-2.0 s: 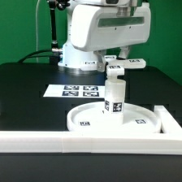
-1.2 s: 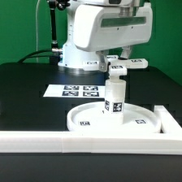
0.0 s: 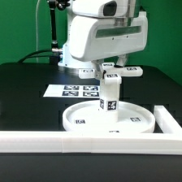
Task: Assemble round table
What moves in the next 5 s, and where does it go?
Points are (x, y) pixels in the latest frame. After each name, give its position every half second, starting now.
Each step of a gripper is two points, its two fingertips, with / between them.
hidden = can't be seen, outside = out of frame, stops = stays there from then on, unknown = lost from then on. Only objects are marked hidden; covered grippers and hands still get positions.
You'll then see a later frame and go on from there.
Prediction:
white cross-shaped table base: (111, 74) (109, 74) (109, 74) (108, 74) (110, 74) (115, 76) stops
white cylindrical table leg: (109, 100) (108, 100) (108, 100) (107, 100) (108, 101) (115, 102) stops
white round tabletop: (109, 118) (107, 119) (107, 119) (106, 119) (108, 120) (114, 120) stops
gripper: (103, 78)/(117, 74) (101, 78)/(115, 74) (101, 78)/(115, 74) (100, 78)/(115, 75) (98, 78)/(119, 76) (104, 78)/(127, 78) (108, 79)/(126, 81) (109, 78)/(124, 82) (108, 72)/(130, 76) (109, 62)/(134, 64) (107, 64)/(139, 63)

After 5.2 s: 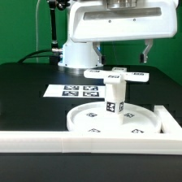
gripper: (106, 64)/(139, 62) (108, 66)/(137, 63) (105, 71)/(131, 67) (103, 74)/(129, 70) (103, 76)/(129, 72) (107, 76)/(125, 73) (107, 76)/(125, 73) (104, 76)/(126, 74) (107, 75)/(126, 75) (109, 75)/(123, 76) (114, 74)/(118, 77)

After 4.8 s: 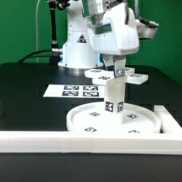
gripper: (112, 74)/(119, 76) (119, 75)/(115, 77) (122, 74)/(113, 77) (125, 58)/(117, 62) (123, 63)/(131, 65) (121, 63)/(145, 64) (116, 66)/(148, 63) (116, 67)/(146, 62) (116, 69)/(138, 63) (116, 71)/(130, 64) (111, 77)/(125, 69)

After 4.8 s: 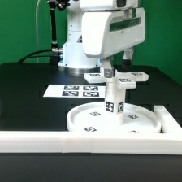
white cross-shaped table base: (116, 78) (116, 78) (115, 78) (113, 78) (111, 78) (109, 78) (107, 78) (108, 78) (112, 78) (114, 78) (115, 78)
white cylindrical table leg: (115, 102) (115, 102) (113, 102) (112, 102) (110, 102) (109, 102) (107, 102) (108, 102) (111, 102) (113, 102) (113, 102)
white round tabletop: (114, 120) (114, 120) (112, 120) (111, 120) (109, 120) (108, 120) (106, 120) (107, 120) (110, 120) (112, 120) (112, 120)
gripper: (112, 75)/(126, 67) (110, 79)/(124, 71) (107, 81)/(120, 73) (109, 80)/(119, 75) (102, 80)/(118, 75) (96, 79)/(118, 76) (97, 78)/(118, 77) (99, 77)/(117, 78) (105, 76)/(115, 78) (112, 76)/(116, 79) (115, 66)/(124, 69)

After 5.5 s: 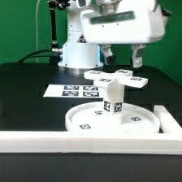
gripper: (114, 64)/(132, 66) (111, 65)/(142, 64) (108, 67)/(140, 64) (116, 65)/(141, 62) (117, 66)/(135, 62) (124, 68)/(125, 63) (127, 71)/(116, 66) (124, 73)/(111, 67) (121, 78)/(109, 71) (120, 80)/(108, 72) (118, 80)/(110, 74)

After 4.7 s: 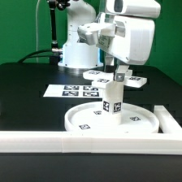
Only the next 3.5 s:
white cross-shaped table base: (114, 79) (114, 79) (112, 79) (108, 78) stops
white cylindrical table leg: (113, 102) (113, 102) (111, 102) (108, 102) stops
white round tabletop: (112, 120) (112, 120) (110, 120) (107, 120) stops
gripper: (118, 80)/(109, 74) (118, 80)/(110, 74) (116, 80)/(111, 74) (104, 79)/(112, 75) (101, 78)/(116, 75) (98, 77)/(118, 76) (97, 76)/(118, 77) (99, 76)/(118, 78)

